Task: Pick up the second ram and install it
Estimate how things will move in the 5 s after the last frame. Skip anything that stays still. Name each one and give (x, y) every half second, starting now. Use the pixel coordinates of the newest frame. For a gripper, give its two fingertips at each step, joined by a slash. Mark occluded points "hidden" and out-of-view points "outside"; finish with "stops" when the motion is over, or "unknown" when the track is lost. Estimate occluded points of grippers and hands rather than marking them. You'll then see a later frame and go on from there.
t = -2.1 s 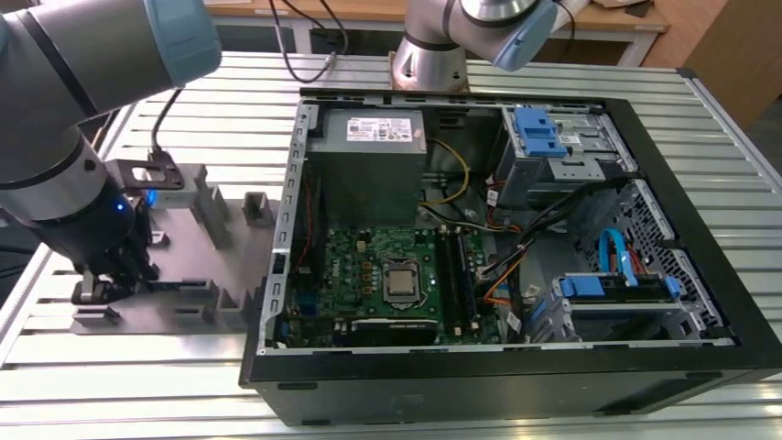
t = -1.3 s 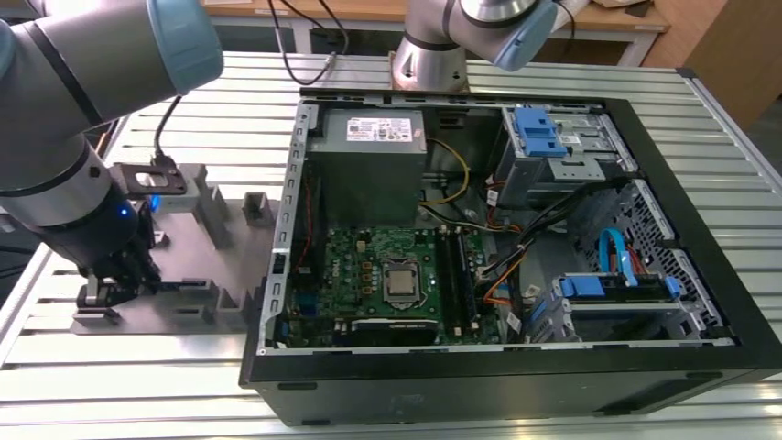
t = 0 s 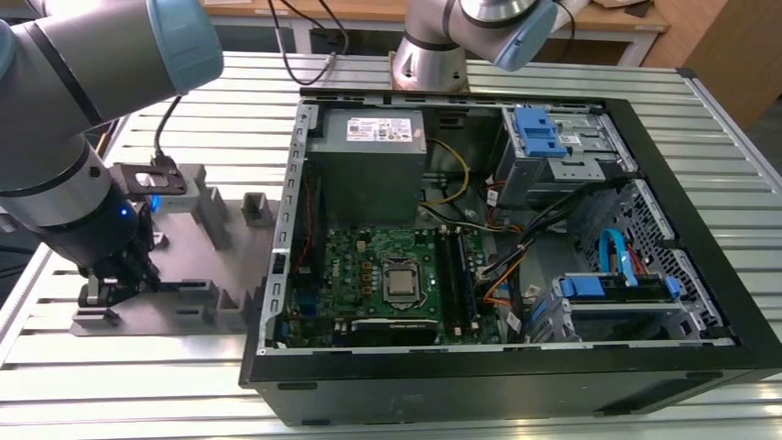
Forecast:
blue RAM stick: (156, 288) (156, 288) (156, 288) (155, 287) (152, 284) (151, 282) (149, 280) (146, 278) (143, 274) (141, 271) (139, 268)
gripper: (150, 288)/(150, 289) (150, 288)/(150, 289) (150, 288)/(150, 289) (149, 287)/(149, 287) (147, 285)/(147, 285) (145, 283)/(145, 283) (143, 281)/(143, 281) (142, 279)/(141, 279) (139, 276)/(139, 276) (136, 273)/(136, 273) (134, 270)/(134, 270)

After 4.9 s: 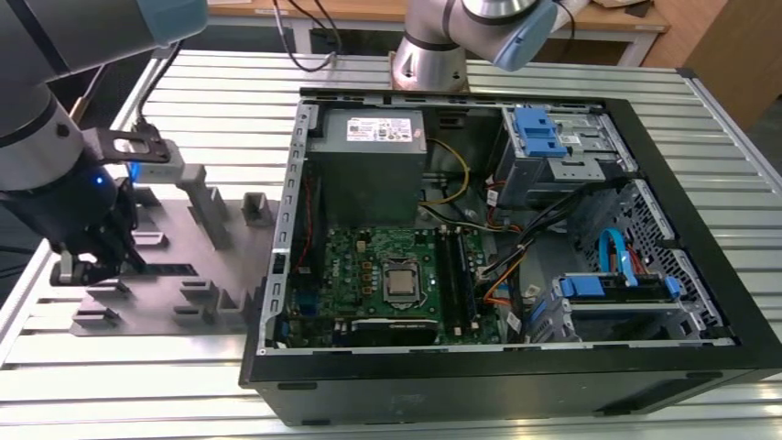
blue RAM stick: (139, 269) (137, 266) (135, 263) (132, 261) (129, 258) (126, 255) (123, 251) (120, 248) (117, 244) (114, 241) (111, 238)
gripper: (134, 270)/(134, 271) (132, 268)/(132, 268) (129, 265)/(129, 265) (127, 262)/(126, 262) (124, 259)/(124, 259) (121, 255)/(121, 256) (118, 252)/(118, 252) (115, 249)/(115, 249) (112, 245)/(112, 246) (109, 242)/(109, 242) (105, 238)/(105, 239)

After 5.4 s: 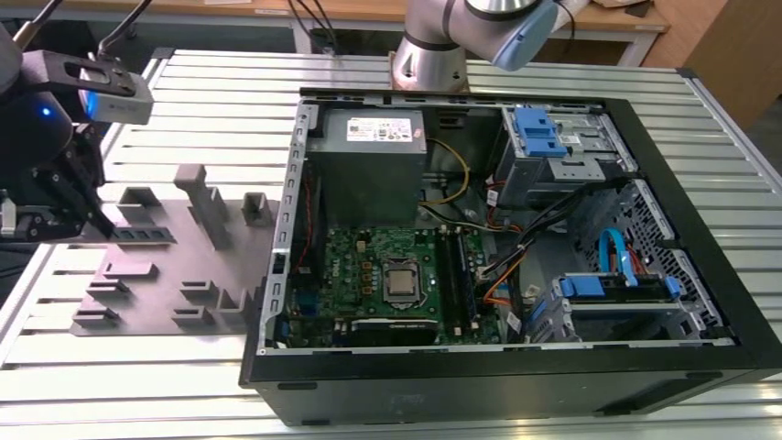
blue RAM stick: (108, 235) (103, 231) (99, 227) (95, 224) (90, 218) (85, 213) (79, 208) (71, 201) (63, 192) (53, 183) (44, 174)
gripper: (103, 235)/(103, 236) (100, 232)/(99, 232) (96, 228)/(96, 228) (93, 224)/(93, 225) (89, 220)/(89, 220) (85, 215)/(84, 215) (79, 208)/(79, 209) (72, 200)/(72, 200) (65, 192)/(64, 192) (56, 182)/(56, 183) (48, 172)/(47, 173)

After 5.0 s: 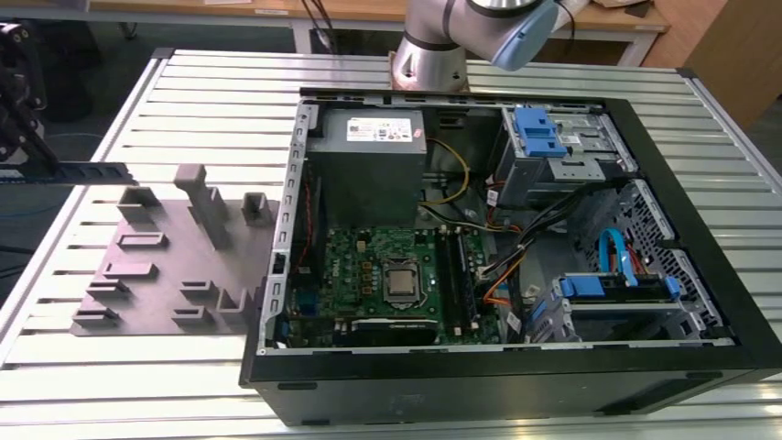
blue RAM stick: (44, 174) (40, 168) (38, 166) (41, 166) (54, 166) (71, 166) (89, 167) (108, 167) (126, 167) (143, 167) (159, 167)
gripper: (48, 172)/(47, 173) (42, 166)/(41, 166) (41, 165)/(41, 166) (43, 165)/(42, 165) (55, 165)/(55, 166) (75, 165)/(75, 166) (95, 166)/(95, 166) (112, 166)/(112, 166) (130, 166)/(130, 167) (148, 166)/(147, 167) (164, 166)/(164, 167)

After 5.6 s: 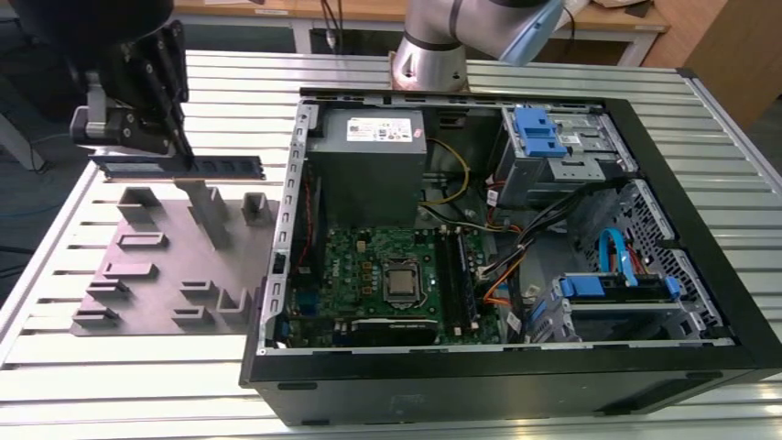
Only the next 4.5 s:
blue RAM stick: (178, 167) (195, 167) (210, 167) (225, 167) (240, 167) (256, 167) (272, 168) (288, 168) (303, 168) (313, 169)
gripper: (183, 167)/(182, 167) (198, 167)/(198, 167) (214, 167)/(214, 167) (229, 167)/(229, 168) (244, 167)/(244, 168) (259, 167)/(259, 168) (275, 168)/(275, 168) (290, 168)/(290, 168) (305, 168)/(305, 168) (318, 168)/(318, 169)

